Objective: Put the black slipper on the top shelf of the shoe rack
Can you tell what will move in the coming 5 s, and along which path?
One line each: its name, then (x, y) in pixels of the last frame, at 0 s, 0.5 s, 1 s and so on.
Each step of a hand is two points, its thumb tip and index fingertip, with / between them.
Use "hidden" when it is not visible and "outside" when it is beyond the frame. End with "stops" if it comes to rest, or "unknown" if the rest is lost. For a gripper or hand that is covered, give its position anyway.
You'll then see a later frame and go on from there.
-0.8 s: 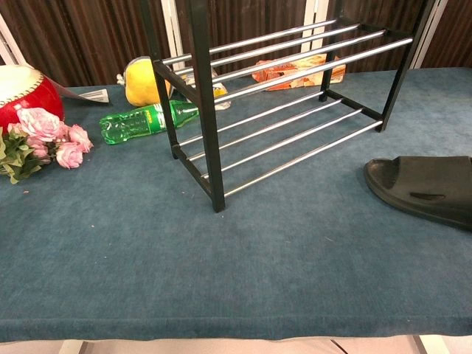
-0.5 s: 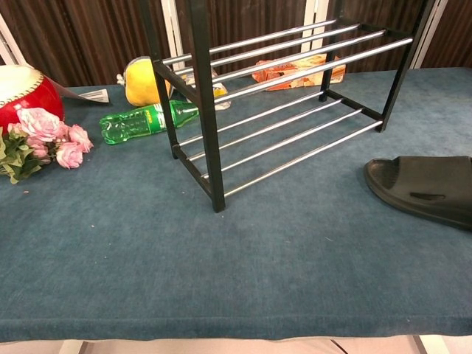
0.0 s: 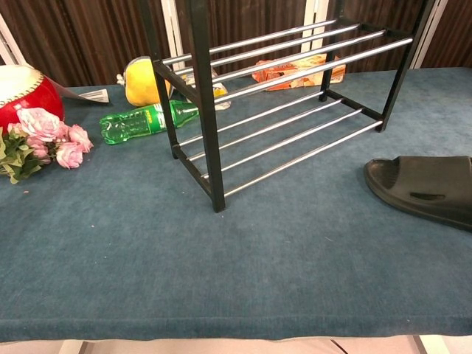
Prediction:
black slipper: (448, 195) (448, 195) (446, 193) (443, 167) (430, 116) (404, 58) (365, 32) (343, 29) (333, 26) (324, 22) (317, 21)
five-fingered robot hand: outside outside outside outside outside (431, 29)/(428, 99) (395, 12)/(384, 72) (371, 10)/(354, 65) (359, 7)/(343, 62) (349, 4)/(334, 59) (343, 3)/(328, 58)

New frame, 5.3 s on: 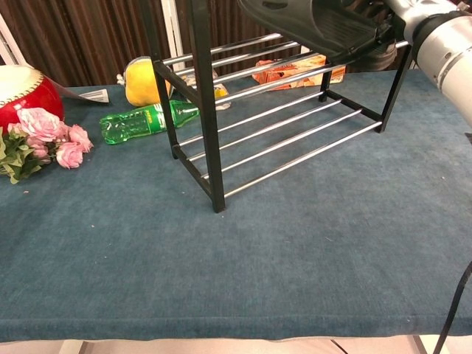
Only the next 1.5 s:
black slipper: (316, 21) (318, 25) (319, 31) (320, 33)
five-fingered robot hand: (344, 4)/(330, 59) (347, 4)/(333, 60) (352, 13)/(335, 66) (374, 9)/(337, 66)

